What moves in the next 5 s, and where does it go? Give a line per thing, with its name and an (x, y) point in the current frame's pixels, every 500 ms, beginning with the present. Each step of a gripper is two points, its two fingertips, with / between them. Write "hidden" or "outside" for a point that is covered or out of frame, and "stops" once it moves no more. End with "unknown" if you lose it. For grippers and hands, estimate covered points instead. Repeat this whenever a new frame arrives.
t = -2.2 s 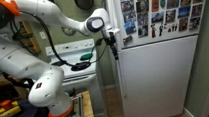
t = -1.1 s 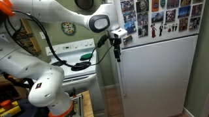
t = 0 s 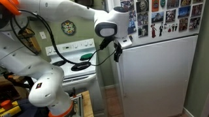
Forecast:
gripper: (117, 62)/(121, 54) (116, 61)/(121, 52) (117, 61)/(124, 53) (117, 59)/(125, 53) (116, 58)/(126, 54) (115, 58)/(124, 55) (114, 58)/(122, 55) (117, 57)/(121, 55) (117, 57)/(121, 56) (118, 57)/(122, 56) (121, 61)/(126, 60)

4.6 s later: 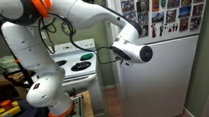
gripper: (118, 58)/(122, 57) (122, 62)/(127, 60) (127, 67)/(136, 62) (131, 68)/(142, 62) (134, 66)/(145, 56) (128, 58)/(136, 47) (123, 57)/(128, 47) (117, 54)/(118, 44) (117, 52)/(116, 42) (120, 55)/(119, 44) (122, 56)/(121, 46)

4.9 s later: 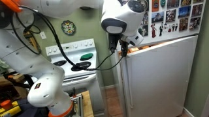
white refrigerator door: (159, 82) (159, 82) (159, 83) (160, 83) (161, 84) (161, 84) (161, 84) (162, 85) (164, 85) (166, 86) (169, 87)
gripper: (122, 56)/(121, 46) (125, 57)/(124, 47) (132, 61)/(130, 51) (136, 65)/(135, 54) (141, 67)/(140, 55) (126, 54)/(124, 45) (123, 56)/(119, 49) (128, 59)/(123, 53) (134, 61)/(127, 55) (143, 65)/(136, 59) (144, 62)/(138, 56)

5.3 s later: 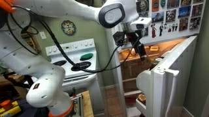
gripper: (143, 60)/(138, 53) (143, 60)/(138, 54) (143, 60)/(138, 54) (142, 60)/(136, 54) (131, 68)/(125, 62) (126, 72)/(119, 66) (124, 72)/(117, 67) (122, 78)/(114, 74) (122, 79)/(115, 76) (124, 80)/(117, 77) (126, 83)/(119, 80)

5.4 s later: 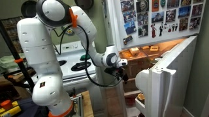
gripper: (126, 83)/(119, 80) (126, 83)/(119, 80) (126, 83)/(120, 79) (126, 83)/(120, 79) (127, 85)/(123, 81) (129, 89)/(125, 85) (130, 89)/(126, 85) (135, 89)/(132, 85) (139, 91)/(137, 86) (143, 91)/(140, 87) (145, 92)/(143, 88)

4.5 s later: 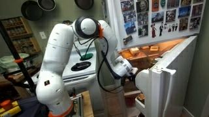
gripper: (143, 92)/(140, 87) (146, 92)/(143, 88) (148, 92)/(145, 88) (149, 93)/(145, 89) (148, 94)/(146, 91) (148, 93)/(146, 91) (148, 88)/(145, 86) (147, 84)/(144, 83) (144, 81)/(140, 80) (141, 81)/(137, 79) (135, 84)/(131, 83)

